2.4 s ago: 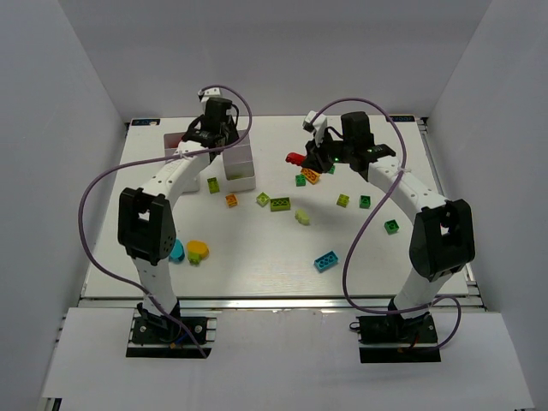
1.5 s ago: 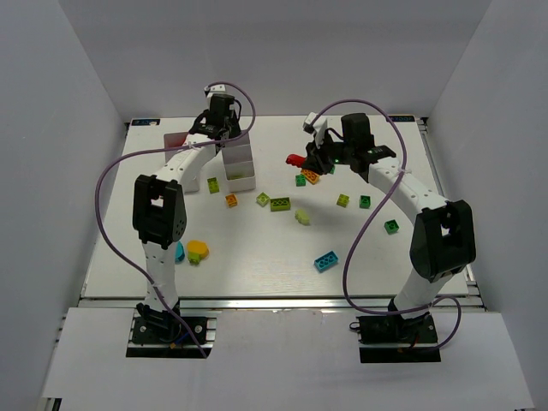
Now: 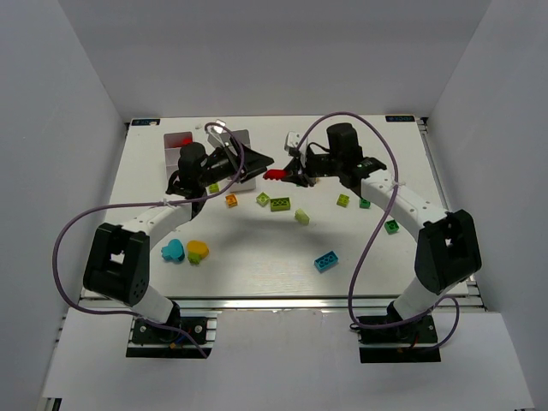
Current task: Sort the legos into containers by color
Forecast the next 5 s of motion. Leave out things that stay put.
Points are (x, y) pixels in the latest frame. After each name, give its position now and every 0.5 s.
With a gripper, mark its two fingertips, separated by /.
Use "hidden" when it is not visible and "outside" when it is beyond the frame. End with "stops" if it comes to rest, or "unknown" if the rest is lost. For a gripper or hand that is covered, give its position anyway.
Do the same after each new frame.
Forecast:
red lego brick: (276, 175) (275, 173) (275, 172) (221, 156) (188, 140) (184, 139) (183, 141) (177, 141) stops
robot's left gripper: (267, 168)/(273, 161) (266, 175)/(273, 167) (269, 175)/(272, 171) (209, 157)/(216, 152) (170, 142)/(179, 137) (169, 140)/(177, 135) (164, 142)/(179, 134) (167, 141)/(169, 140) (168, 227)/(185, 207) (170, 250)/(183, 225) (167, 240)/(182, 219)
robot's right gripper: (281, 178)/(282, 172) (281, 176)/(282, 170) (279, 176)/(280, 170) (287, 180)/(289, 172) (289, 182)/(289, 182) (290, 182)/(290, 182) (291, 186)/(295, 172) (296, 187)/(305, 165) (311, 194)/(315, 183) (309, 200)/(319, 183) (310, 195)/(326, 183)

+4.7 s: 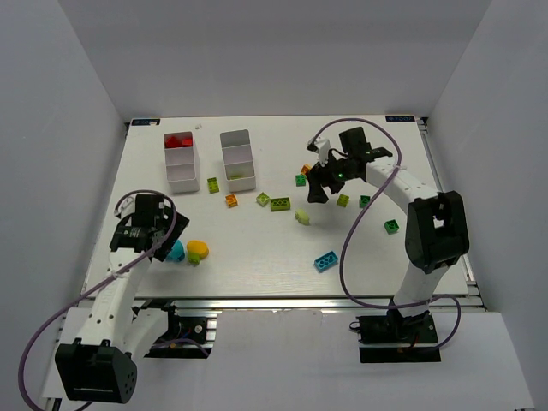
pale lime curved lego piece: (302, 217) (302, 217) (302, 217) (302, 217) (303, 216) (292, 205) (255, 176) (235, 170) (232, 172) (232, 173) (234, 176)
robot's left gripper: (170, 247)/(185, 225) (169, 242)/(183, 221) (169, 244)/(185, 223) (169, 247)/(185, 226) (166, 248)/(182, 227) (166, 252)/(181, 230) (168, 252)/(182, 230) (171, 250)/(185, 229) (171, 252)/(184, 231) (174, 253)/(186, 232) (187, 238)/(195, 227)
robot's right gripper: (308, 200)/(321, 186) (309, 196)/(325, 184) (291, 212)/(306, 199) (293, 205)/(307, 194) (292, 210)/(305, 199) (295, 220)/(304, 212) (285, 206)/(287, 200) (244, 177)/(244, 169) (233, 169)/(234, 163) (235, 179)/(236, 161) (243, 177)/(249, 153)

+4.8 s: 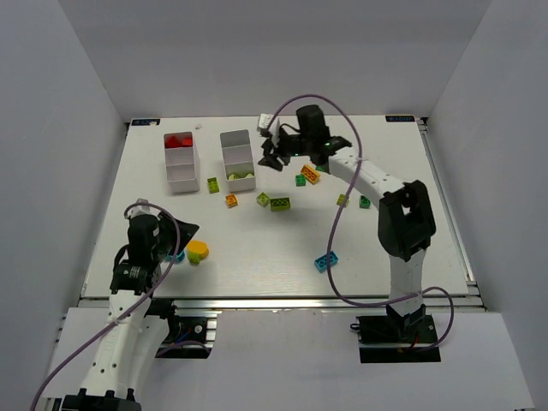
pale lime square lego brick: (263, 199) (263, 199) (263, 199) (263, 199) hidden hidden hidden hidden (249, 173) stops
robot's left gripper: (193, 231)/(197, 226) (217, 230)/(231, 221) (244, 200)/(264, 192) (251, 206)/(270, 197) (251, 206)/(269, 197) (256, 203)/(268, 196) (257, 204)/(266, 199) (254, 182)/(264, 177) (229, 175)/(239, 171) (228, 175)/(245, 167) (218, 177)/(243, 166)
robot's right gripper: (258, 164)/(261, 150) (317, 193)/(325, 178) (345, 197)/(356, 185) (344, 199)/(355, 187) (345, 202)/(356, 192) (345, 202)/(355, 191) (345, 202)/(356, 191) (344, 202)/(355, 191) (344, 202)/(354, 191) (344, 202)/(353, 192) (353, 203)/(365, 192)

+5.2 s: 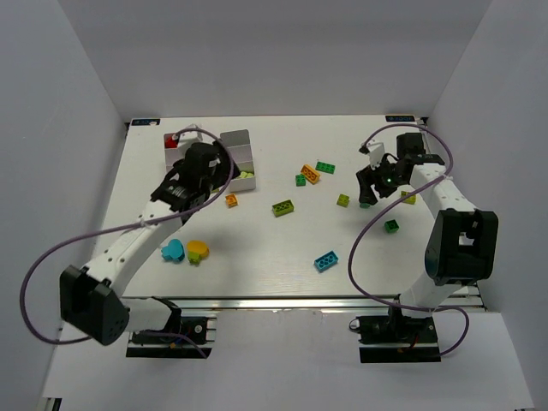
medium lime lego brick: (408, 198) (408, 198) (408, 198) (408, 198) hidden hidden hidden (265, 152) (240, 149) (230, 150) hidden
robot's left gripper: (208, 176)/(234, 164) (195, 205)/(220, 193) (198, 213)/(222, 201) (197, 221)/(220, 208) (195, 231)/(216, 215) (195, 233)/(215, 216) (193, 232)/(213, 214) (191, 232)/(211, 214) (188, 237)/(207, 218) stops
robot's right gripper: (360, 201)/(374, 190) (379, 206)/(394, 190) (401, 206)/(421, 195) (400, 192)/(422, 184) (406, 205)/(414, 187) (406, 203)/(408, 197) (344, 183)/(346, 174) (249, 159)/(250, 150) (226, 153)/(230, 144) (230, 152)/(234, 142) (233, 156)/(240, 138)

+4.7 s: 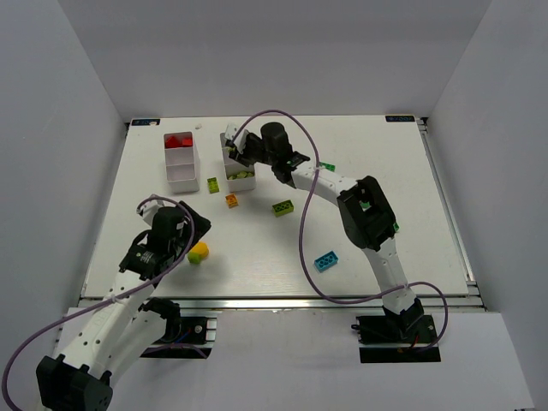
medium lime lego brick: (232, 152) hidden (247, 160) stops
robot's left gripper: (189, 240)/(207, 221) (191, 234)/(209, 219) (209, 188)/(220, 183) (208, 183)/(220, 181) (205, 187)/(217, 185) (206, 191)/(218, 189) (206, 189)/(219, 187) (207, 189)/(220, 187) (207, 187)/(219, 184) (211, 187)/(220, 185) (209, 177)/(219, 174)
robot's right gripper: (230, 153)/(235, 141) (234, 158)/(244, 136) (290, 127)/(292, 123) (316, 151)/(319, 145) (322, 152)/(325, 146) (322, 152)/(325, 147) (321, 153)/(325, 147) (321, 154)/(324, 148) (321, 155)/(324, 149) stops

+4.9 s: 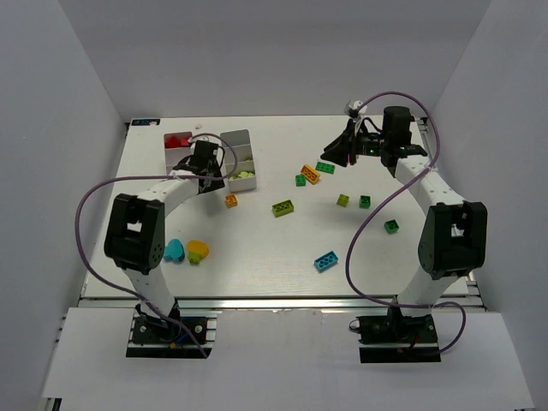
small lime lego brick: hidden hidden (244, 154) (245, 145) (245, 153) (240, 145) (239, 144) (240, 153) (239, 161) hidden hidden
robot's left gripper: (208, 187)/(218, 184) (223, 175)/(232, 172) (240, 161)/(247, 157) (244, 151)/(249, 143) (244, 156)/(246, 146) (242, 149)/(242, 139) (241, 150)/(240, 139) (241, 159)/(240, 149) (241, 160)/(240, 144) (235, 147)/(235, 146) (194, 195)/(214, 180)
robot's right gripper: (321, 156)/(324, 150) (321, 159)/(324, 153) (321, 161)/(325, 156) (324, 161)/(327, 155) (324, 163)/(327, 157) (323, 162)/(326, 156) (324, 161)/(327, 155) (326, 162)/(329, 156) (327, 161)/(330, 155) (326, 170)/(331, 159) (334, 196)/(342, 177)

